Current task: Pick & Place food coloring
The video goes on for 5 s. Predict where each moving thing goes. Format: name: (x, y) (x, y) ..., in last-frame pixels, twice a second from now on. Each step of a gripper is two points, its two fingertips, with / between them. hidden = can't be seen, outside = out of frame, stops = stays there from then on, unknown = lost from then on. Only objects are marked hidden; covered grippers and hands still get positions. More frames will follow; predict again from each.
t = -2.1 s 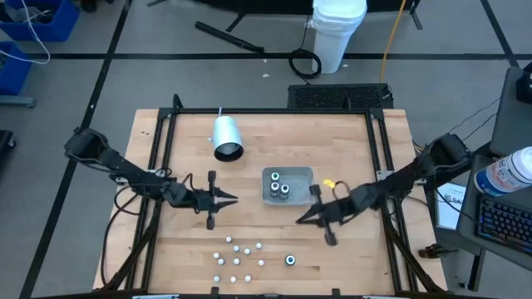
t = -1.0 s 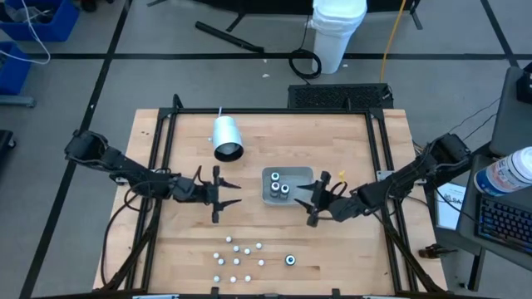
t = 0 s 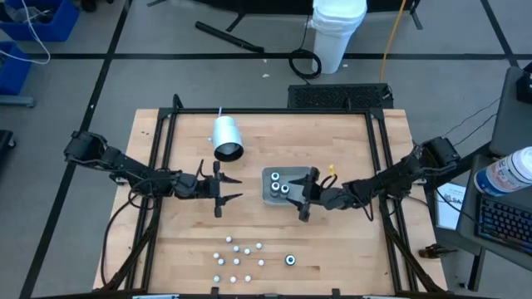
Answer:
dark food coloring bottle: (284, 192) (284, 192) (284, 192) (284, 192) (284, 193) (284, 195) (282, 195) (279, 197) (277, 199) stops
robot's right gripper: (284, 197)/(288, 182) (284, 195)/(288, 180) (279, 196)/(284, 181) (279, 192)/(282, 183) (280, 195)/(282, 186) (280, 195)/(282, 189) (279, 196)/(280, 190) (275, 198)/(276, 191) (273, 201)/(274, 195) (271, 203)/(272, 194) (270, 205)/(272, 192)

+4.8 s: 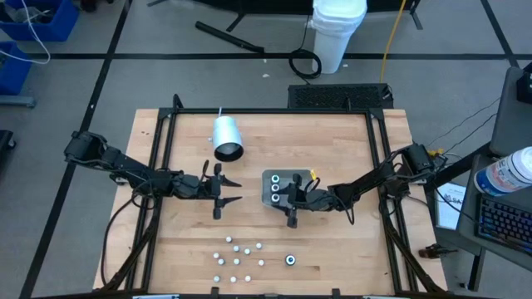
robot's right gripper: (270, 204)/(272, 193) (266, 206)/(269, 191) (264, 216)/(264, 197) (295, 255)/(293, 237) (302, 240)/(302, 232) (304, 230)/(304, 230) (302, 220)/(302, 220) (305, 244)/(304, 243) (308, 251)/(305, 245) (309, 255)/(303, 240) (305, 250)/(299, 233)

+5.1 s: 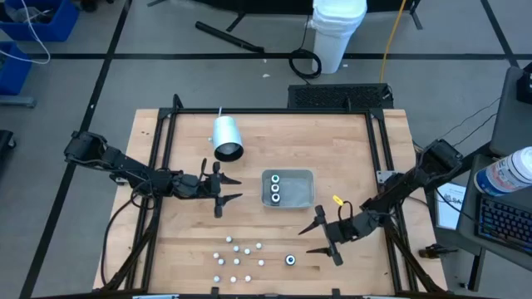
blue food coloring bottle: (290, 260) (290, 260) (290, 260) (290, 260) (290, 260) (290, 260) (290, 260) (290, 261) (290, 260) (288, 255) (289, 248)
robot's right gripper: (304, 253)/(299, 235) (296, 270)/(290, 250) (290, 266)/(285, 248) (291, 268)/(286, 251) (290, 265)/(286, 253) (289, 265)/(285, 253) (290, 269)/(286, 257) (288, 268)/(284, 258) (288, 266)/(285, 259) (284, 260)/(282, 254) (287, 258)/(285, 251)

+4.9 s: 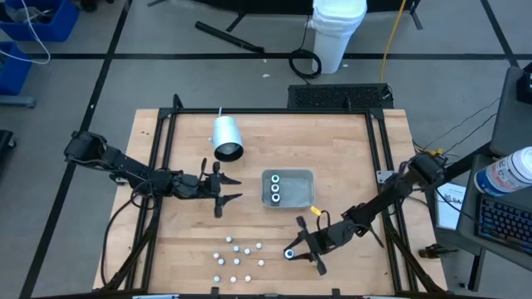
blue food coloring bottle: (289, 253) (288, 228) (288, 202) (291, 183) (297, 176) (290, 182) (288, 182) (286, 180) (282, 179) stops
robot's right gripper: (287, 258)/(284, 251) (287, 239)/(285, 231) (284, 202)/(284, 195) (287, 183)/(287, 176) (293, 176)/(294, 170) (286, 182)/(286, 177) (283, 181)/(285, 175) (283, 180)/(285, 175) (277, 179)/(279, 174) (278, 182)/(280, 175) (277, 184)/(280, 175)

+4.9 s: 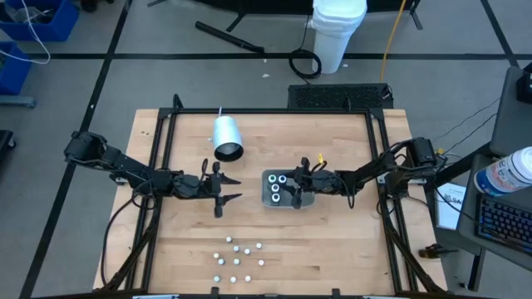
robot's left gripper: (242, 183)/(243, 194) (242, 184)/(243, 195) (242, 184)/(243, 195) (242, 184)/(243, 195) (242, 184)/(243, 195) (243, 182)/(244, 194) (242, 208)/(239, 219) (245, 201)/(245, 213) (239, 211)/(238, 222) (237, 218)/(234, 230) (226, 228)/(224, 239)
robot's right gripper: (277, 184)/(280, 175) (278, 185)/(280, 175) (282, 185)/(285, 174) (301, 202)/(301, 193) (308, 196)/(308, 195) (308, 196)/(308, 195) (308, 205)/(308, 204) (309, 207)/(309, 206) (307, 210)/(307, 209) stops

